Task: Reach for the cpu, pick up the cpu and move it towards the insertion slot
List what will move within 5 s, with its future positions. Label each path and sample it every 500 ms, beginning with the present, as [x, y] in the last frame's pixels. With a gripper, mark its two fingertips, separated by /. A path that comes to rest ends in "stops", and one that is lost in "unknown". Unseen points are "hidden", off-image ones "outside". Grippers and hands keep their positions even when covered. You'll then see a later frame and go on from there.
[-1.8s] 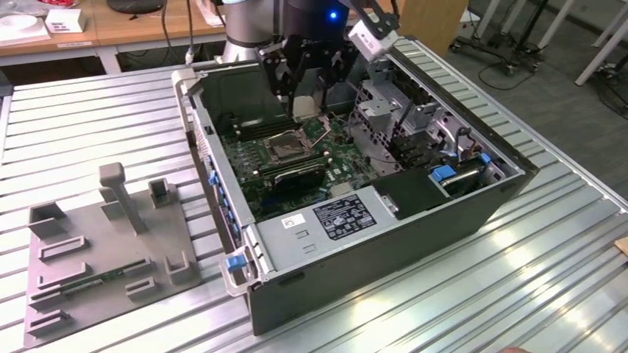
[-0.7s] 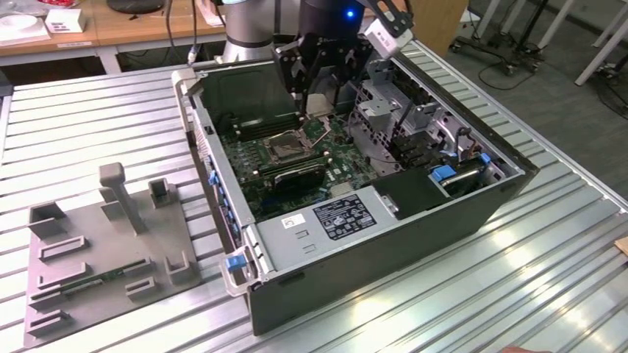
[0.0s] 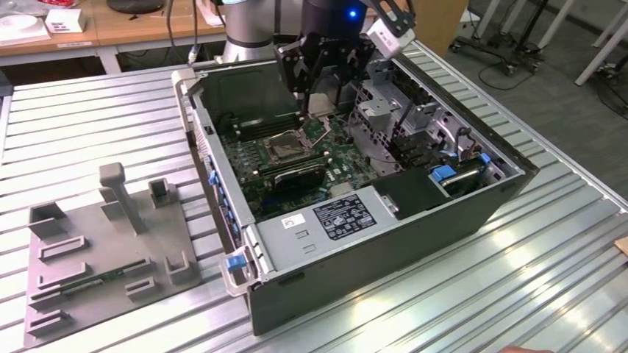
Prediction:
silver square CPU: [320, 104] [322, 103] [324, 103] [325, 103] [327, 102] [329, 102] [332, 101] [336, 101] [339, 100] [342, 100] [344, 100]
black robot gripper: [305, 113]/[336, 106] [307, 112]/[337, 105] [309, 112]/[339, 105] [311, 111]/[341, 105] [312, 111]/[343, 104] [314, 111]/[344, 104] [317, 110]/[348, 103] [321, 110]/[351, 103] [324, 109]/[354, 102] [328, 109]/[357, 102] [329, 109]/[359, 102]

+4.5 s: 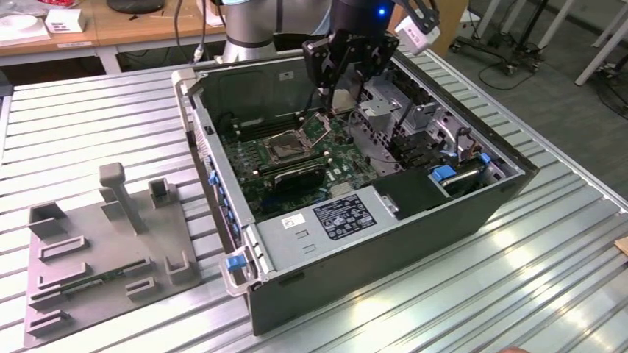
silver square CPU: [342, 100] [344, 100] [346, 99] [347, 99] [349, 99] [351, 99] [352, 98] [353, 98] stops
black robot gripper: [328, 109]/[357, 102] [329, 109]/[359, 102] [331, 108]/[361, 101] [332, 108]/[363, 101] [334, 108]/[364, 101] [336, 108]/[365, 100] [338, 107]/[367, 100] [339, 107]/[368, 100] stops

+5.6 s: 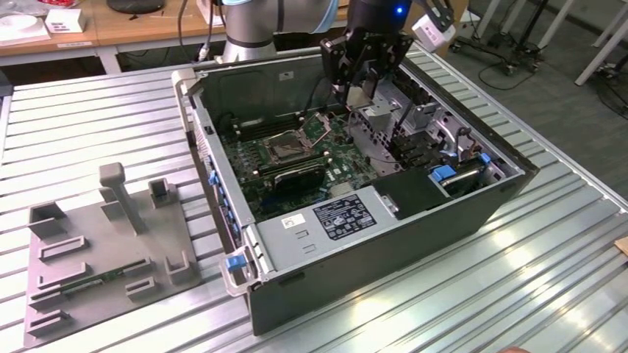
silver square CPU: [357, 97] [357, 97] [357, 97] [355, 98] [348, 99] [338, 101] [330, 103] [328, 103] [326, 103] [322, 103] [318, 104]
black robot gripper: [343, 106]/[372, 99] [343, 106]/[372, 99] [343, 106]/[371, 99] [341, 106]/[370, 99] [334, 107]/[363, 100] [323, 109]/[354, 102] [316, 111]/[346, 104] [313, 111]/[343, 104] [311, 112]/[342, 105] [307, 112]/[338, 105] [304, 112]/[335, 106]

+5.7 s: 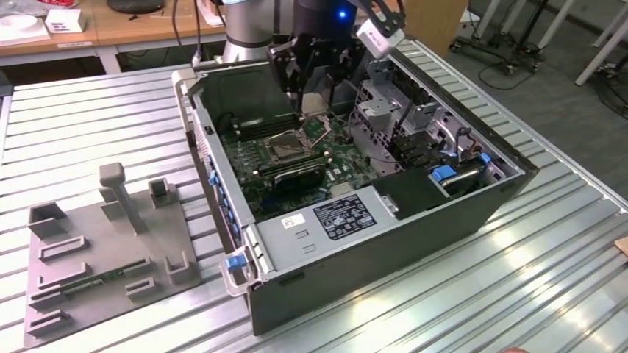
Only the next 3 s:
silver square CPU: [313, 104] [308, 100] [303, 96] [298, 92] [294, 88] [291, 84] [289, 81]
black robot gripper: [298, 113]/[330, 106] [293, 109]/[325, 102] [288, 104]/[319, 98] [284, 99]/[314, 93] [280, 94]/[310, 89] [277, 91]/[307, 85] [275, 88]/[304, 82]

